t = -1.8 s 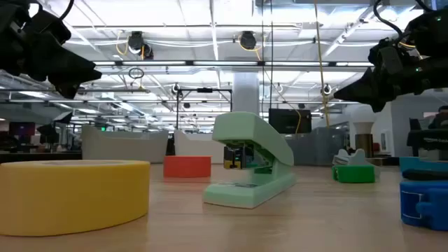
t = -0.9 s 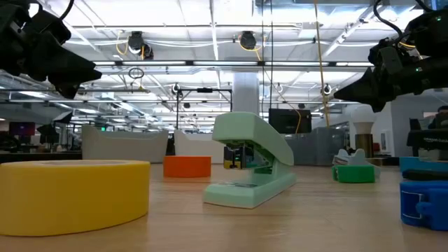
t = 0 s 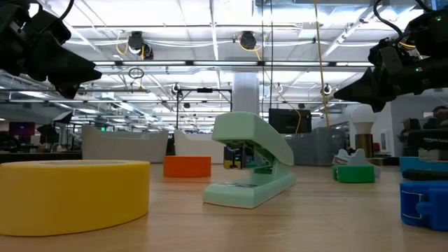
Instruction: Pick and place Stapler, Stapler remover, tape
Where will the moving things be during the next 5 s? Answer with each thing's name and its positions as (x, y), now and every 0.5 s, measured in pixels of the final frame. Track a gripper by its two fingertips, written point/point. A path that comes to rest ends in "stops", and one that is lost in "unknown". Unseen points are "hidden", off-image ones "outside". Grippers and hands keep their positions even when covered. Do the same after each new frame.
robot's left gripper: (100, 75)/(94, 68) (100, 75)/(94, 68) (101, 75)/(94, 67) (102, 67)/(96, 59) stops
robot's right gripper: (334, 98)/(334, 98) (333, 95)/(333, 95) (331, 82)/(331, 83) (333, 30)/(333, 30) (339, 30)/(339, 30) outside outside outside outside outside outside

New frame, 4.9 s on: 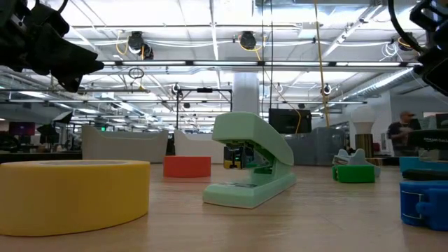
black stapler: (437, 155) (437, 155) (437, 155) (437, 155) (437, 155) (437, 155) (437, 155) (431, 147) (422, 134) (413, 121) (346, 91)
robot's left gripper: (103, 65)/(96, 58) (104, 66)/(98, 59) (104, 66)/(98, 59) (104, 66)/(98, 59) (104, 66)/(98, 59) (104, 67)/(98, 60) (104, 67)/(98, 59) (104, 67)/(98, 59) (104, 64)/(99, 56) (106, 23)/(100, 11) (116, 25)/(111, 13)
robot's right gripper: outside outside outside outside outside outside outside outside outside (422, 131)/(438, 139) (347, 96)/(354, 104)

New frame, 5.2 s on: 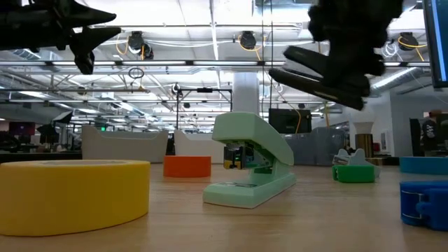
black stapler: (321, 78) (264, 64) (239, 48) (226, 41) (226, 43) (226, 41) (226, 42) (226, 42) (221, 40) (223, 46) (222, 49)
robot's left gripper: (121, 29)/(116, 18) (133, 24)/(129, 12) (160, 18)/(158, 4) (190, 19)/(190, 6) (192, 26)/(193, 14) (202, 35)/(204, 24) (201, 49)/(206, 34) (201, 45)/(207, 25) (206, 47)/(212, 28) (209, 53)/(217, 36) (209, 51)/(214, 41)
robot's right gripper: (325, 88)/(330, 95) (272, 80)/(274, 83) (235, 52)/(237, 55) (230, 58)/(234, 61) (228, 58)/(233, 61) (224, 53)/(229, 58) (225, 53)/(230, 58) (225, 54)/(230, 58) (219, 52)/(225, 58) (220, 57)/(226, 63) (219, 57)/(225, 62)

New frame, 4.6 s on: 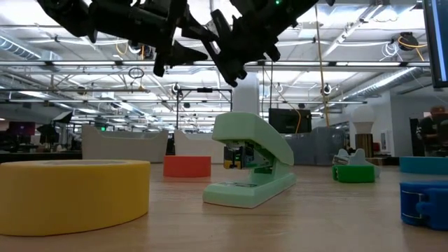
black stapler: (223, 48) (222, 49) (220, 50) (217, 50) (202, 50) (159, 79) (142, 96) (134, 112) (130, 126) (131, 136) (130, 144)
robot's left gripper: (209, 54)/(217, 38) (210, 49)/(213, 42) (210, 47)/(211, 43) (210, 47)/(212, 44) (196, 46)/(197, 44) (150, 75)/(153, 74) (140, 95)/(142, 93) (137, 105)/(138, 104) (135, 126)/(136, 126) (135, 137)/(136, 137) (137, 143)/(138, 143)
robot's right gripper: (220, 59)/(226, 64) (219, 56)/(225, 61) (215, 52)/(223, 60) (213, 51)/(223, 63) (221, 59)/(231, 65) (224, 63)/(233, 69) stops

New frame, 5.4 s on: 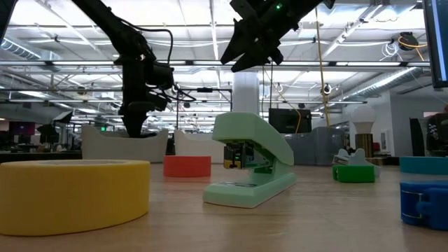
robot's left gripper: (136, 143)/(137, 143) (136, 143)/(138, 144) (148, 94)/(151, 90) (167, 53)/(169, 45) (179, 36)/(180, 23) (209, 32)/(211, 17) (254, 24)/(258, 10) (263, 61)/(272, 51) (279, 56)/(288, 46) (269, 68)/(299, 35) (268, 65)/(309, 16)
robot's right gripper: (223, 62)/(233, 70) (223, 62)/(233, 70) (229, 69)/(237, 74) (254, 64)/(259, 67) (300, 41)/(298, 53) (332, 40)/(327, 55) (348, 39)/(338, 55) (350, 42)/(340, 59) stops

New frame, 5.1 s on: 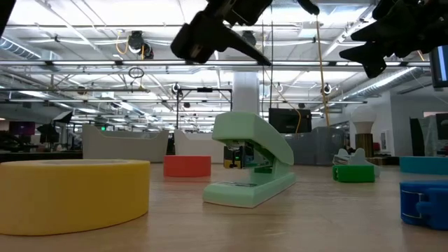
mint green stapler: (251, 160) (251, 160) (252, 160) (257, 160) (253, 160) (239, 158) (251, 150) (255, 102) (259, 55) (222, 45) (199, 43)
robot's left gripper: (267, 62)/(309, 11) (238, 105)/(289, 64) (234, 135)/(285, 101) (238, 167)/(293, 136) (245, 170)/(298, 138) (212, 179)/(257, 161) (248, 166)/(271, 154) (305, 110)/(330, 87) (270, 62)/(286, 46) (206, 55)/(213, 52) (195, 47)/(201, 46)

